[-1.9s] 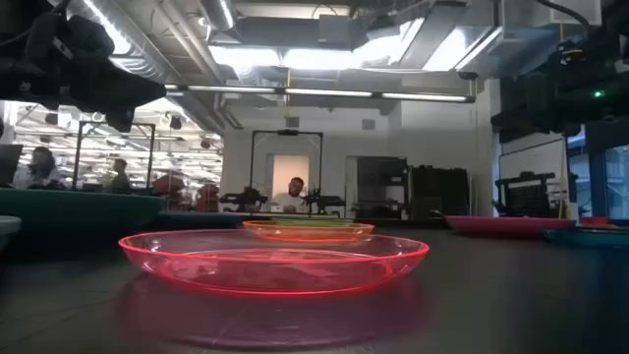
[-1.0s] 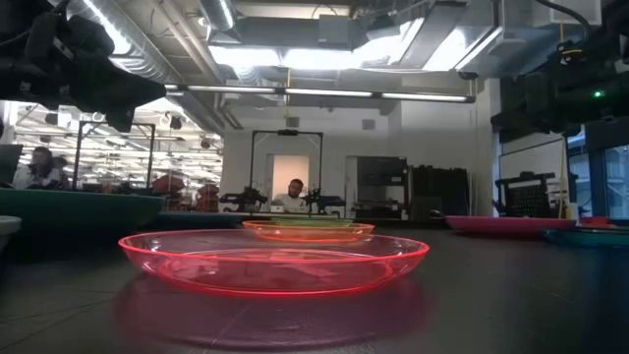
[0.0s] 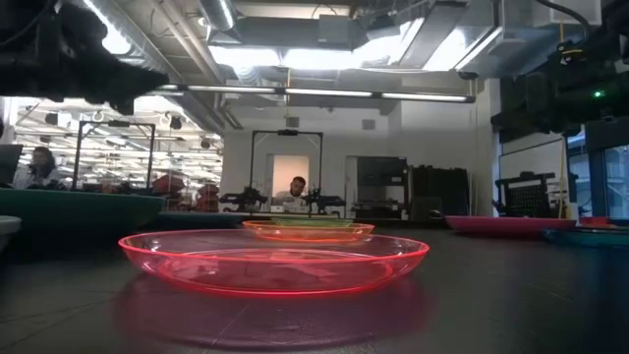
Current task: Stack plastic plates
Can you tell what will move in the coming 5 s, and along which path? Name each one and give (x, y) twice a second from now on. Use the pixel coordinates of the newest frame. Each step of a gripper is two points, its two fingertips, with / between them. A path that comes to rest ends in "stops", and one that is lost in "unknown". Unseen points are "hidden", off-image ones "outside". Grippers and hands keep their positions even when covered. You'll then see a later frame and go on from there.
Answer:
dark green plate: (65, 210) (65, 210) (65, 210) (65, 210) (65, 210) (65, 210) (66, 211) (69, 211) (75, 211) (80, 213) (81, 215)
left gripper: (168, 80)/(166, 77) (171, 58)/(169, 54) (190, 96)/(188, 93) (194, 129)/(193, 128) (147, 167)/(158, 166) (119, 201)/(137, 199) (113, 212)/(130, 210) (116, 209)/(126, 208) (127, 204)/(133, 203) (138, 201)/(145, 200) (159, 196)/(170, 194)

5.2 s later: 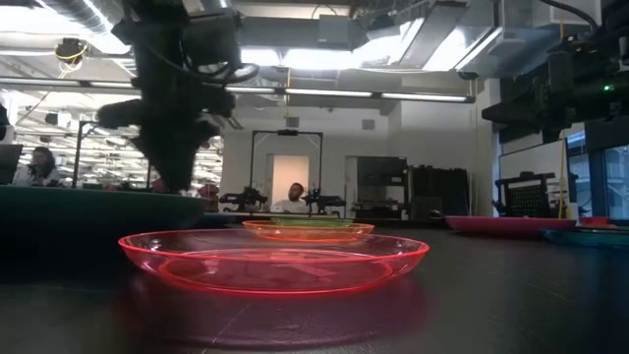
dark green plate: (81, 215) (82, 215) (91, 216) (114, 216) (136, 209) (153, 196) (169, 183) (165, 189) (158, 205) stops
translucent red plate: (274, 261) (274, 261) (277, 261) (376, 272) (441, 278) stops
left gripper: (172, 193)/(186, 190) (186, 208)/(202, 203) (180, 217)/(192, 212) (198, 203)/(205, 199) (199, 185)/(206, 182) (181, 171)/(186, 168) (163, 158)/(167, 155) (148, 154)/(153, 152) (172, 148)/(177, 146) (226, 126)/(231, 122) (269, 98)/(270, 93)
right gripper: (482, 116)/(484, 112) (482, 117)/(484, 113) (482, 117)/(484, 113) (482, 117)/(484, 113) (482, 117)/(484, 113) (482, 118)/(484, 114) (482, 118)/(484, 114) (482, 118)/(484, 114) (481, 118)/(483, 114) (477, 122)/(479, 117) (467, 128)/(469, 124)

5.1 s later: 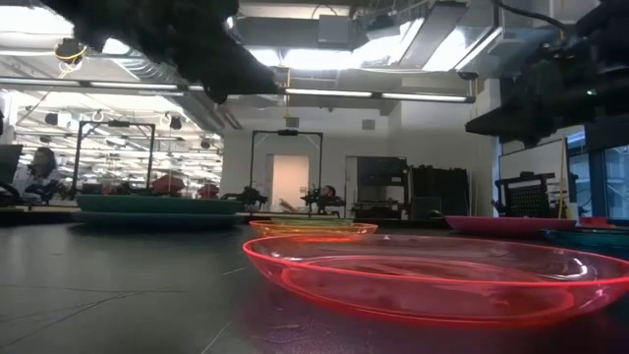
opaque pink plate: (510, 225) (510, 225) (510, 225) (510, 225) (510, 225) (508, 225) (503, 225) (461, 221) (460, 226) (460, 226) (462, 218)
left gripper: (277, 92)/(277, 88) (264, 98)/(262, 92) (252, 108)/(251, 101) (256, 137)/(257, 130) (266, 171)/(269, 164) (264, 177)/(268, 170) (265, 177)/(269, 170) (266, 174)/(270, 167) (318, 163)/(325, 153) (422, 194)/(434, 187) (425, 234)/(432, 226)
right gripper: (465, 130)/(467, 125) (472, 177)/(471, 173) (475, 208)/(471, 204) (465, 209)/(461, 204) (472, 216)/(468, 209) (494, 231)/(490, 223) (486, 225)/(484, 219) (473, 217)/(467, 210) (466, 194)/(457, 184) (476, 168)/(470, 162) (478, 148)/(474, 142)

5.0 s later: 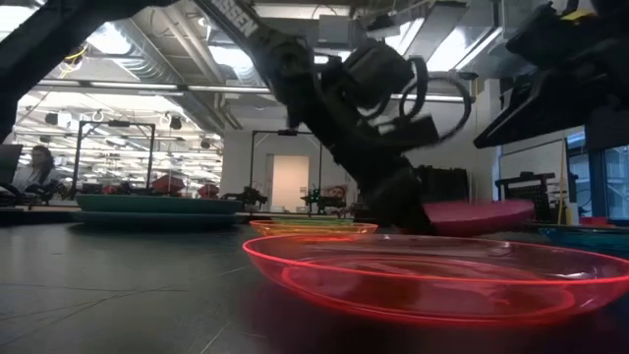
opaque pink plate: (462, 218) (437, 207) (411, 195) (357, 147) (231, 150) (181, 177) (160, 199) hidden hidden hidden hidden
left gripper: (425, 234)/(432, 226) (419, 216)/(425, 210) (413, 199)/(418, 193) (370, 142)/(374, 137) (245, 141)/(250, 138) (193, 171)/(198, 168) (173, 183)/(178, 181) (166, 137)/(175, 134) (78, 160)/(86, 156) outside outside
right gripper: (478, 148)/(474, 142) (481, 133)/(477, 127) (483, 118)/(480, 113) (493, 126)/(490, 120) (494, 128)/(491, 122) (493, 128)/(490, 122) (493, 127)/(490, 122) (487, 118)/(485, 113) (469, 100)/(466, 94) (463, 94)/(460, 88) (463, 94)/(460, 88)

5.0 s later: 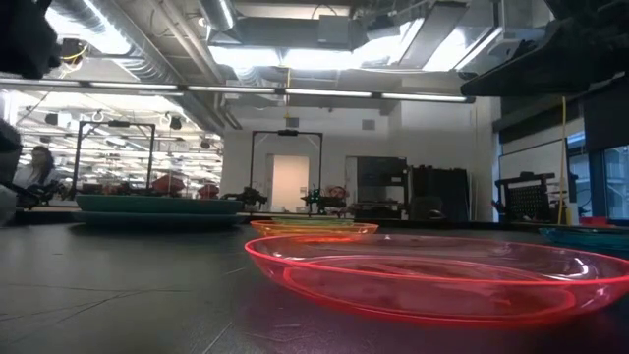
pale grey-green plate: (5, 204) (7, 216) (9, 228) (11, 240) (11, 240) (26, 231) (84, 179) (118, 181) (152, 182) (168, 184) hidden
left gripper: outside outside outside outside outside outside (84, 157)/(96, 151) (107, 162)/(117, 157) (131, 167)/(137, 163) (150, 163)/(156, 160) (200, 138)/(207, 134)
right gripper: (463, 94)/(460, 88) (463, 94)/(460, 88) (463, 94)/(460, 88) (463, 94)/(460, 88) (463, 94)/(460, 88) (462, 92)/(459, 85) (458, 80)/(456, 73) (465, 100)/(460, 91) (472, 119)/(465, 109) (475, 128)/(467, 117) (475, 127)/(467, 117)

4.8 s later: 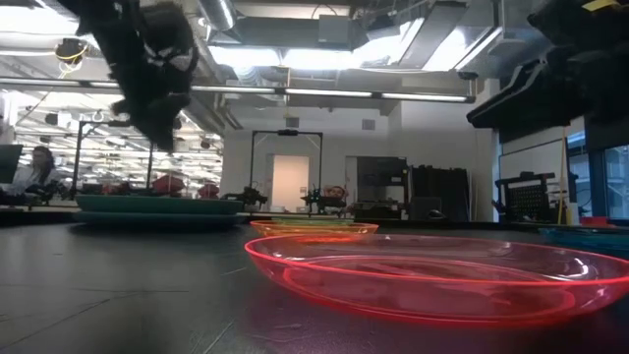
translucent orange plate: (313, 232) (313, 232) (313, 232) (313, 232) (310, 231) (313, 227) (321, 217) (330, 204) (335, 158) (264, 139) (186, 175)
left gripper: (166, 152)/(173, 150) (250, 117)/(258, 108) (270, 171)/(277, 160) (290, 224)/(296, 213) (295, 234)/(300, 227) (303, 227)/(308, 220) (315, 213)/(319, 207) (326, 197)/(330, 190) (339, 151)/(343, 145) (278, 129)/(282, 125) (204, 168)/(208, 164)
right gripper: (475, 127)/(467, 117) (475, 127)/(467, 118) (475, 127)/(467, 119) (475, 128)/(468, 120) (472, 123)/(465, 112) (458, 139)/(454, 130) (453, 145)/(450, 137) (452, 144)/(449, 137) (453, 145)/(449, 138) (451, 142)/(446, 134) (462, 159)/(458, 152)

